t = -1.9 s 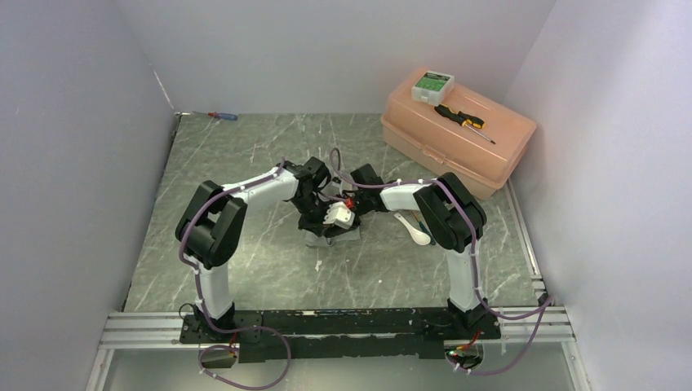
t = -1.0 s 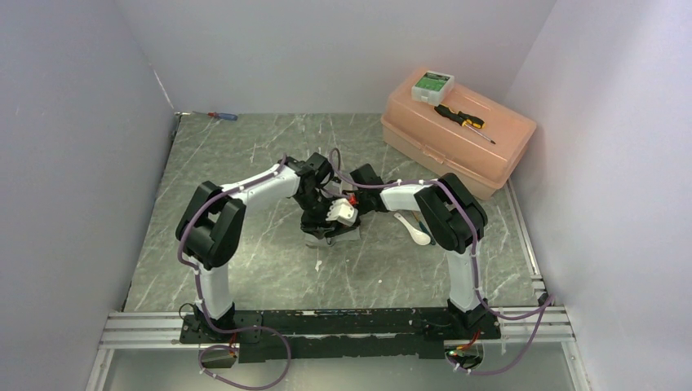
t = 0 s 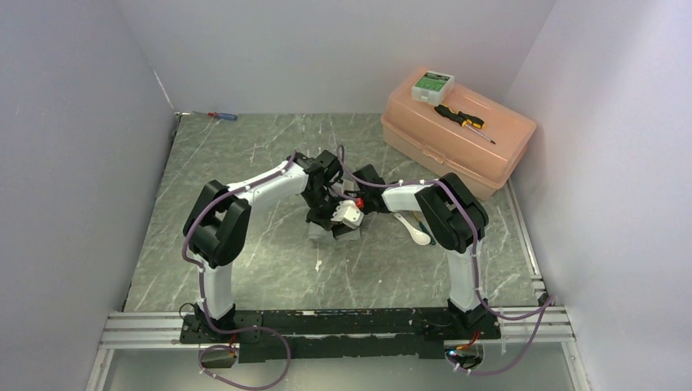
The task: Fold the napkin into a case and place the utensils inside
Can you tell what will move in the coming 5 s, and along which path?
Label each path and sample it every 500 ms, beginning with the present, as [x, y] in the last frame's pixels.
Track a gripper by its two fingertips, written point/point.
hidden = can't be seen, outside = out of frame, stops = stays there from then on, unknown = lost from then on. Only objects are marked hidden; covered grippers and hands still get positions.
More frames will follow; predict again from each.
gray cloth napkin: [333, 215] [333, 215] [334, 215] [334, 215] [334, 216] [334, 216] [332, 217] [327, 221] [321, 229] stops
robot's left gripper: [330, 231]/[330, 231] [327, 239]/[327, 239] [332, 224]/[328, 240] [327, 200]/[325, 227] [313, 226]/[313, 251] [341, 220]/[337, 246] [340, 227]/[334, 248] [315, 248]/[300, 265] [308, 245]/[287, 265] [316, 234]/[308, 258] [331, 243]/[325, 262]
robot's right gripper: [328, 236]/[328, 236] [329, 235]/[329, 235] [341, 195]/[341, 195] [341, 192]/[342, 192] [340, 155]/[342, 155] [347, 163]/[349, 163] [357, 173]/[357, 173] [364, 169]/[366, 169] [313, 184]/[314, 184] [330, 202]/[330, 201] [335, 205]/[338, 203]

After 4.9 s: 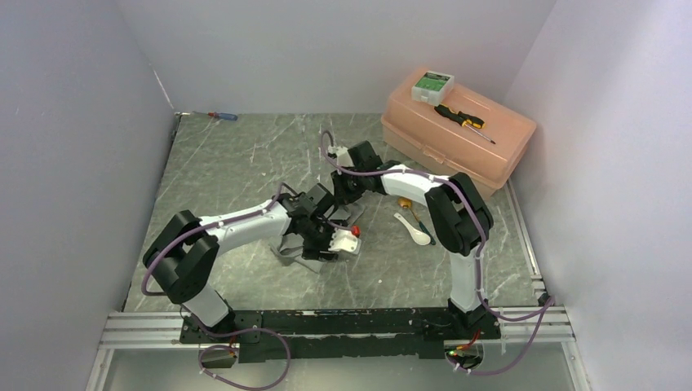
robot's left gripper: [330, 242]/[324, 261] [330, 254]/[322, 272] [325, 259]/[318, 276] [324, 261]/[316, 275] [321, 263]/[313, 274] [306, 263]/[298, 273] [302, 252]/[289, 272] [288, 215]/[290, 236] [283, 221]/[288, 229] [279, 212]/[285, 230] [283, 204]/[283, 234]
robot's right gripper: [334, 204]/[336, 202] [339, 207]/[347, 205] [344, 210]/[353, 207] [348, 211]/[348, 211] [348, 209]/[352, 208] [336, 183]/[342, 181] [319, 213]/[323, 211] [325, 208]/[330, 206] [323, 228]/[326, 226] [321, 220]/[340, 198] [329, 184]/[353, 165]

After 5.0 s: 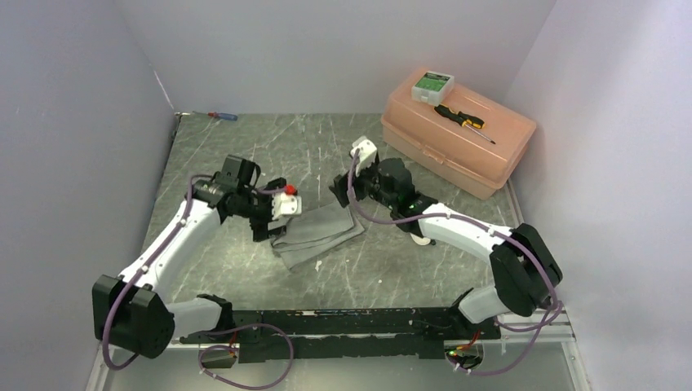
robot's left gripper: [283, 205]/[283, 235] [299, 247]/[287, 271] [296, 260]/[287, 274] [294, 259]/[294, 260] [296, 250]/[296, 250] [297, 243]/[297, 243] [296, 241]/[296, 241] [292, 230]/[291, 247] [293, 259]/[290, 267] [297, 254]/[293, 263] [297, 256]/[297, 256]
robot's right gripper: [330, 186]/[353, 166] [313, 224]/[325, 199] [315, 236]/[322, 206] [300, 256]/[301, 227] [300, 267]/[300, 239] [301, 267]/[301, 244] [297, 250]/[297, 247] [298, 244]/[298, 244] stops

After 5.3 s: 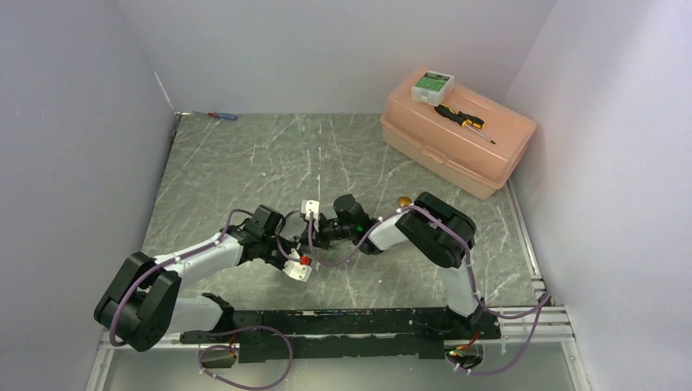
robot's left gripper: [297, 256]/[297, 256] [294, 258]/[294, 258] [293, 246]/[290, 253] [289, 252]/[287, 257] [294, 244]/[293, 247] [290, 252]/[290, 252] [288, 253]/[288, 253] [290, 242]/[290, 242] [290, 242]/[290, 242] [277, 210]/[284, 236] [274, 200]/[286, 219]

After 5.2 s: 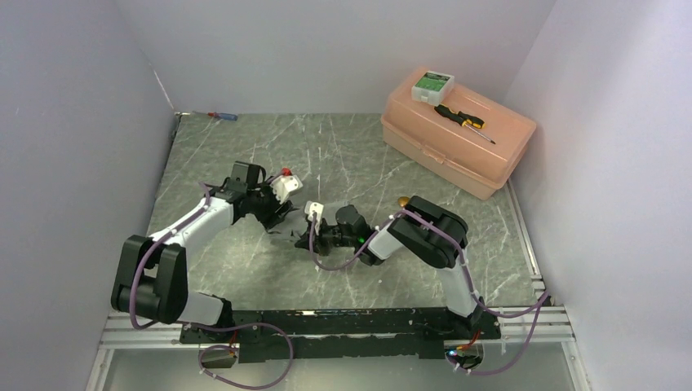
robot's left gripper: [276, 206]/[284, 220] [279, 215]/[280, 217] [280, 215]/[280, 215] [281, 218]/[281, 218] [282, 222]/[282, 222] [283, 221]/[283, 221] [285, 215]/[288, 220] [301, 235]/[301, 239] [297, 231]/[297, 232] [294, 228]/[294, 228] [292, 226]/[293, 227]
robot's right gripper: [295, 245]/[295, 244] [293, 241]/[293, 241] [293, 237]/[293, 237] [300, 230]/[300, 230] [296, 227]/[296, 227] [300, 231]/[300, 231] stops

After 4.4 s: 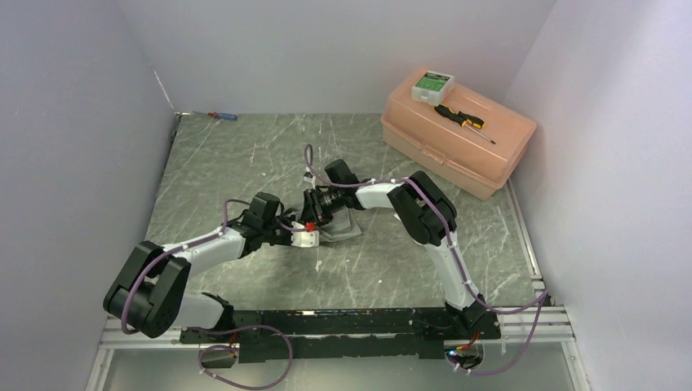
robot's left gripper: [295, 229]/[295, 229] [293, 226]/[293, 227] [291, 226]/[292, 226] [286, 203]/[292, 214] [280, 212]/[285, 222] [283, 216]/[286, 221] [279, 201]/[287, 215] [274, 209]/[279, 218] [279, 212]/[279, 212] [285, 208]/[285, 208] [286, 218]/[286, 218]

